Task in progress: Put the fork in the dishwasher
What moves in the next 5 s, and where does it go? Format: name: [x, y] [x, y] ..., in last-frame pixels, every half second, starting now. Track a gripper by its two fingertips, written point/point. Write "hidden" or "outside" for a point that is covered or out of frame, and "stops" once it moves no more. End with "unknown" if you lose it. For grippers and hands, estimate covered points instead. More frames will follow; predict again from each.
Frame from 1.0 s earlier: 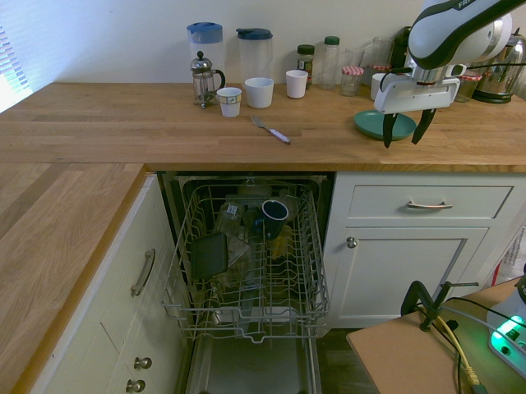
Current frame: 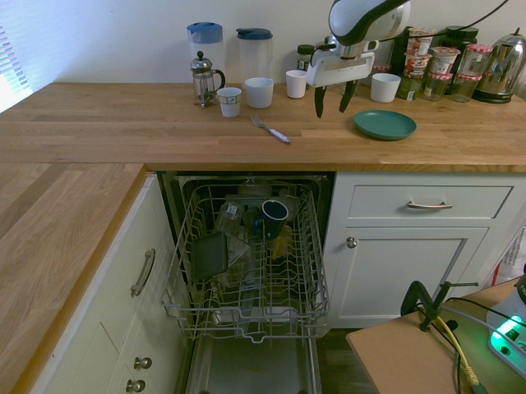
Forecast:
fork with white handle: [271, 130] [271, 130] [271, 130] [271, 130] [273, 130] [275, 129] [283, 123] [292, 113] [299, 128] [294, 152] [293, 188]
robot gripper: [319, 117]/[341, 112] [290, 127]/[311, 122] [265, 136]/[284, 130] [264, 137]/[281, 131] [268, 136]/[280, 131] [275, 133]/[280, 131] [282, 126]/[287, 123] [290, 115]/[296, 114] [296, 129]/[302, 129] [292, 153]/[298, 153] [290, 189]/[298, 189]

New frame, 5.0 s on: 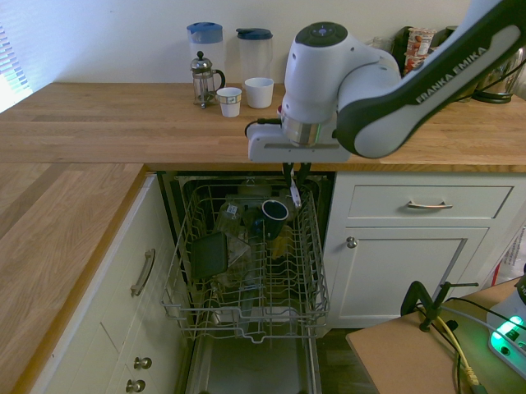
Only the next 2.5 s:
fork with white handle: [293, 188] [294, 228] [291, 255] [284, 262] [278, 275] [273, 287]
robot gripper: [290, 189]/[298, 189] [290, 230]/[298, 229] [288, 255]/[295, 255] [281, 262]/[288, 261] [274, 264]/[293, 262] [268, 265]/[299, 261]

